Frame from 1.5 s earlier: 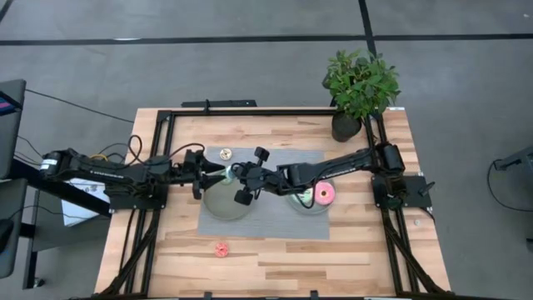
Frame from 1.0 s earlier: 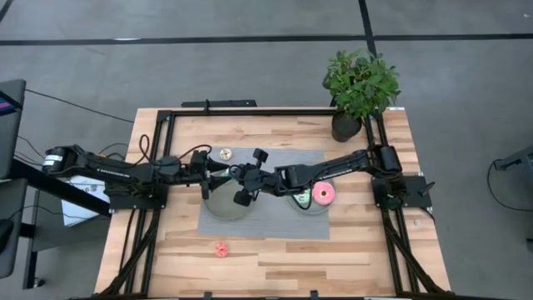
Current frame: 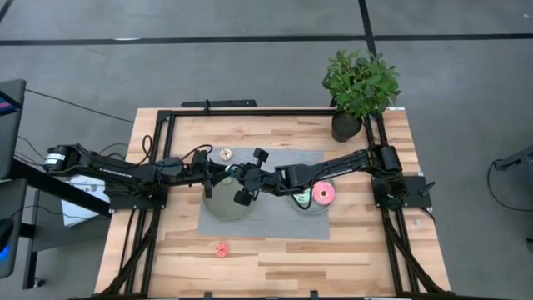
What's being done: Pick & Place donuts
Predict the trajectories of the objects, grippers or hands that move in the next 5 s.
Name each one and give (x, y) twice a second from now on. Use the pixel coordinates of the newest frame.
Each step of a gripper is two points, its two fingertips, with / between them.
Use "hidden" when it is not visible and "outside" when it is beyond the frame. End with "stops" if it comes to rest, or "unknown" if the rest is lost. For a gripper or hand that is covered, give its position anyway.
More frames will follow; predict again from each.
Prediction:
small blue donut: (230, 172) (230, 172) (231, 172) (230, 172) (230, 173) (231, 176) (231, 182) (233, 192) (243, 198) (242, 194) (242, 189)
robot's left gripper: (231, 167)/(232, 171) (231, 168)/(232, 169) (231, 168)/(231, 170) (231, 170)/(231, 171) (231, 171)/(231, 172) (231, 171)/(231, 172) (230, 184)/(231, 185) (233, 189)/(234, 190) (244, 198)/(244, 200) (243, 192)/(243, 193) (242, 186)/(243, 187)
robot's right gripper: (235, 171)/(235, 170) (235, 173)/(236, 169) (238, 178)/(240, 172) (255, 173)/(257, 168) (267, 159)/(270, 154) (288, 155)/(292, 150) (302, 155)/(305, 150) (302, 156)/(306, 151) stops

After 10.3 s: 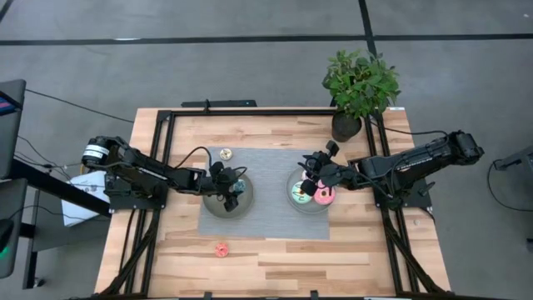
robot's left gripper: (238, 180)/(243, 192) (239, 177)/(242, 189) (236, 181)/(239, 193) (230, 185)/(233, 197) (221, 208)/(224, 221) (217, 229)/(221, 242) stops
robot's right gripper: (299, 162)/(302, 157) (299, 162)/(302, 157) (301, 163)/(304, 157) (310, 164)/(313, 159) (319, 170)/(323, 165) (320, 173)/(323, 168) (324, 173)/(327, 168) (336, 171)/(339, 166) (339, 157)/(340, 156) (337, 150)/(337, 150) (332, 164)/(332, 164)

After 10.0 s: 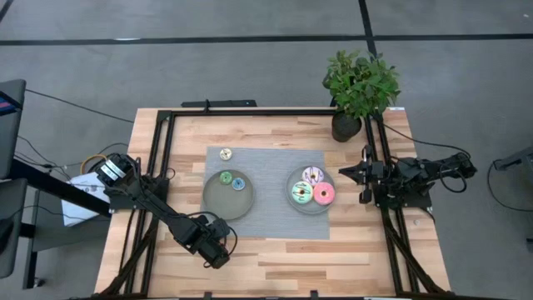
small red donut: hidden hidden hidden (221, 232) (225, 204) hidden hidden hidden hidden hidden hidden
robot's left gripper: (216, 240)/(221, 249) (217, 242)/(219, 246) (218, 243)/(219, 245) (217, 230)/(218, 232) (218, 189)/(219, 192) (213, 188)/(214, 190) (216, 189)/(217, 191) (214, 186)/(218, 192) stops

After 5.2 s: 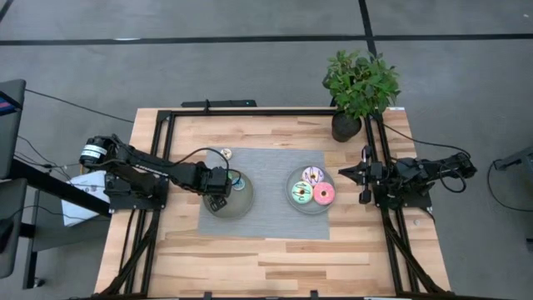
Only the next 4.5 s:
robot's right gripper: (338, 172)/(338, 171) (338, 172)/(338, 171) (338, 172)/(338, 171) (338, 172)/(338, 172) (338, 172)/(338, 172) (338, 171)/(338, 171) (336, 176)/(336, 176) (321, 187)/(321, 187) (290, 203)/(290, 203) (254, 204)/(254, 204)

